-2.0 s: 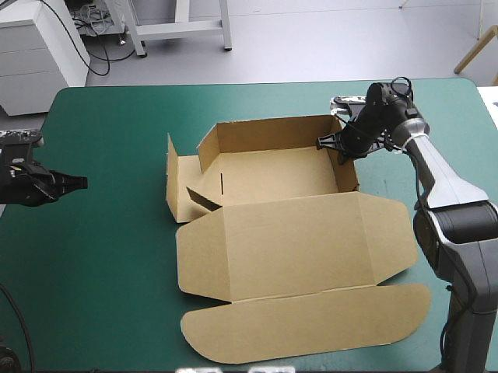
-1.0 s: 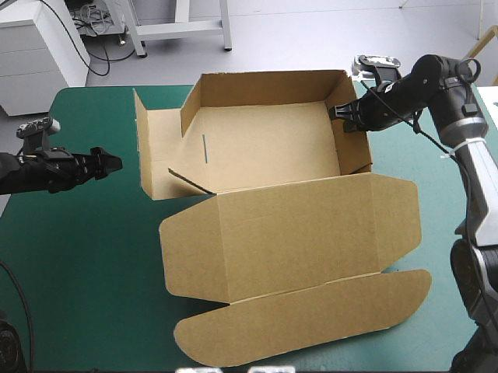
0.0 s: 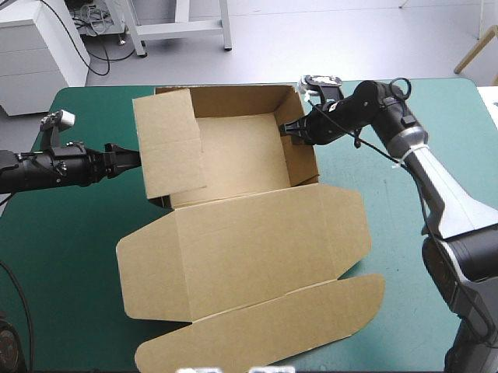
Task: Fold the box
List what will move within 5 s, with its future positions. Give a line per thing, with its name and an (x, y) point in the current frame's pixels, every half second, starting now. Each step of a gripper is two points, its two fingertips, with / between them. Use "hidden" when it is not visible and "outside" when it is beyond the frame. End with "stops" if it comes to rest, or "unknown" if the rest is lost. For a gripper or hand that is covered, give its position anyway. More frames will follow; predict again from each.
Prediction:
brown cardboard box: (243, 230) (225, 238) (218, 244) (219, 249) (222, 251) (236, 248) (251, 246) (260, 250) stops
left gripper: (117, 146)/(145, 158) (117, 146)/(145, 158) (126, 156)/(149, 170) (146, 174)/(153, 190) (160, 177)/(162, 186) (172, 173)/(184, 169) (183, 168)/(205, 152) (197, 174)/(221, 155) (205, 171)/(222, 154) (216, 157)/(224, 141) (216, 128)/(223, 113)
right gripper: (293, 141)/(302, 141) (270, 150)/(278, 150) (255, 157)/(264, 157) (252, 163)/(261, 162) (261, 164)/(269, 164) (284, 162)/(292, 162) (307, 160)/(315, 160) (316, 167)/(326, 166) (311, 171)/(327, 168) (308, 170)/(330, 168) (311, 155)/(334, 151)

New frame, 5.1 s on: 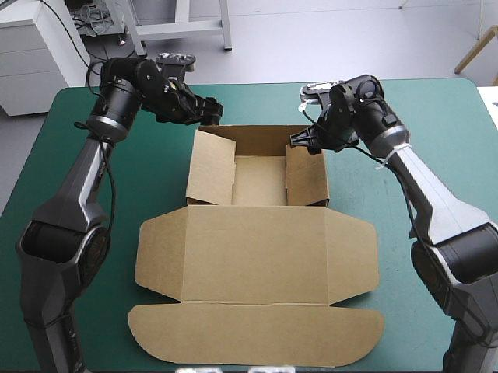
brown cardboard box: (257, 251) (257, 251) (257, 251) (257, 251) (257, 251) (259, 253) (320, 233) (424, 225) (443, 229) (448, 223) (450, 222)
left gripper: (216, 124)/(223, 110) (191, 95)/(196, 88) (144, 198)/(149, 191) (126, 282)/(132, 274) (117, 337)/(123, 327) (120, 357)/(126, 346) stops
right gripper: (311, 153)/(335, 149) (315, 143)/(339, 142) (312, 145)/(336, 145) (306, 162)/(331, 162) (309, 173)/(325, 171) (314, 174)/(323, 172) (366, 155)/(375, 154) outside outside outside outside

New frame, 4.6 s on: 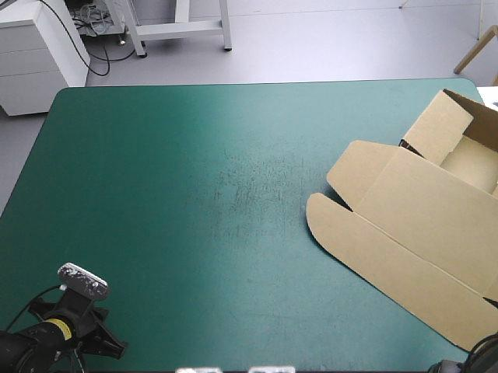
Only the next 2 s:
right gripper: outside outside (439, 216)/(440, 209) (402, 314)/(401, 303) (400, 333)/(399, 321)

